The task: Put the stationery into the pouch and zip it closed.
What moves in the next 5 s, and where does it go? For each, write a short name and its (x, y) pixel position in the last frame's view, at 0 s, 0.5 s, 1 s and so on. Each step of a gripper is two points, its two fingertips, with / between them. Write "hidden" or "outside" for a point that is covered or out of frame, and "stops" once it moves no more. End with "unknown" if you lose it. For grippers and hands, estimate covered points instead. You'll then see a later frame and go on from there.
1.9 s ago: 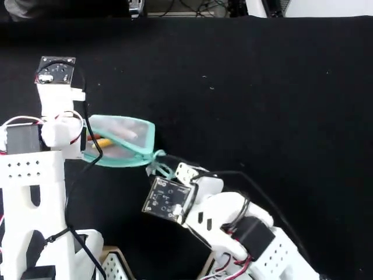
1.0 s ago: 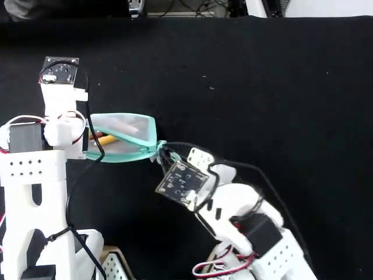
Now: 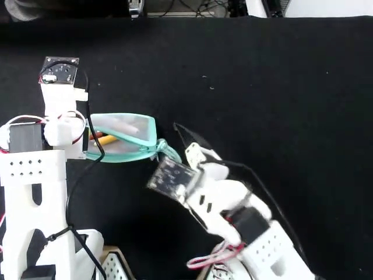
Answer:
translucent mint zipper pouch: (109, 138) (109, 138) (109, 137) (109, 137) (108, 136) (105, 134) (102, 132) (99, 130) (103, 128) (111, 133) (110, 144)
left gripper: (71, 134)/(77, 135) (71, 134)/(77, 135) (71, 134)/(77, 135) (71, 134)/(77, 135) (67, 133)/(74, 133) (46, 128)/(60, 121) (26, 124)/(46, 110) (7, 121)/(33, 101) (27, 123)/(57, 110) (62, 117)/(93, 113) (65, 116)/(93, 112)
right gripper: (157, 155)/(174, 124) (149, 145)/(158, 135) (152, 147)/(159, 140) (155, 148)/(159, 143) (152, 141)/(156, 135) (146, 129)/(150, 123) (140, 117)/(144, 111) (135, 107)/(139, 101) (138, 105)/(143, 99) (133, 118)/(137, 112) (117, 142)/(120, 136)

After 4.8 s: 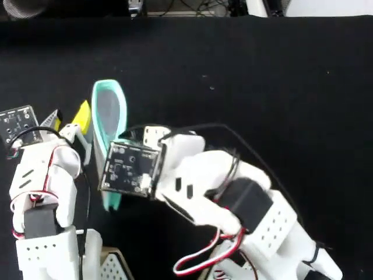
translucent mint zipper pouch: (110, 145) (109, 143) (108, 142) (108, 139) (110, 133) (111, 128) (114, 128) (117, 127) (120, 128) (123, 128) (124, 129)
left gripper: (58, 110)/(86, 100) (75, 124)/(103, 130) (92, 139)/(119, 160) (103, 146)/(127, 172) (104, 141)/(120, 158) (105, 136)/(114, 143) (106, 137)/(116, 144) (108, 137)/(118, 144) (111, 139)/(121, 144) (113, 140)/(123, 145) (114, 141)/(124, 146)
right gripper: (117, 142)/(120, 136) (117, 142)/(120, 136) (117, 142)/(120, 136) (120, 145)/(124, 139) (127, 154)/(133, 147) (134, 163)/(142, 155) (128, 166)/(136, 152) (122, 169)/(131, 149) (123, 157)/(130, 144) (129, 144)/(134, 138) (131, 141)/(139, 129)

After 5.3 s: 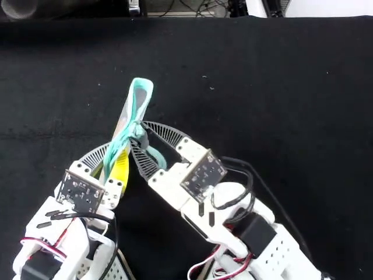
translucent mint zipper pouch: (125, 129) (126, 130) (126, 130) (131, 132) (131, 130) (130, 127) (130, 126) (136, 129) (140, 131) stops
left gripper: (115, 142)/(125, 146) (116, 143)/(126, 147) (116, 144)/(126, 148) (121, 145)/(130, 150) (122, 145)/(130, 149) (122, 143)/(130, 147) (122, 143)/(130, 146) (126, 146)/(133, 150) stops
right gripper: (130, 139)/(142, 121) (130, 141)/(141, 122) (131, 142)/(141, 125) (150, 129)/(157, 115) (152, 118)/(159, 103) (151, 107)/(159, 90) (152, 105)/(159, 87) (175, 88)/(183, 75) (181, 74)/(189, 64) (181, 71)/(191, 63) (189, 85)/(209, 73)

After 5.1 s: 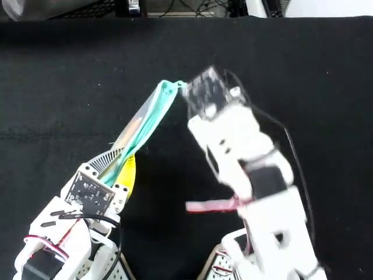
translucent mint zipper pouch: (138, 131) (119, 119) (93, 85) (89, 94) (123, 114) (138, 126) stops
left gripper: (126, 148)/(133, 152) (104, 140)/(112, 145) (86, 92)/(94, 96) (95, 74)/(103, 77) (145, 95)/(158, 97) (145, 107)/(177, 106) (89, 139)/(109, 139) (71, 156)/(83, 156) (77, 163)/(85, 164) (81, 166)/(88, 167) (84, 167)/(90, 167)
right gripper: (191, 87)/(213, 75) (219, 132)/(225, 128) (224, 155)/(230, 150) (225, 157)/(231, 153) (225, 157)/(231, 153) (225, 157)/(231, 153) (225, 157)/(231, 153) (229, 159)/(234, 155) (235, 161)/(241, 159) (241, 163)/(247, 162) (245, 163)/(251, 163)

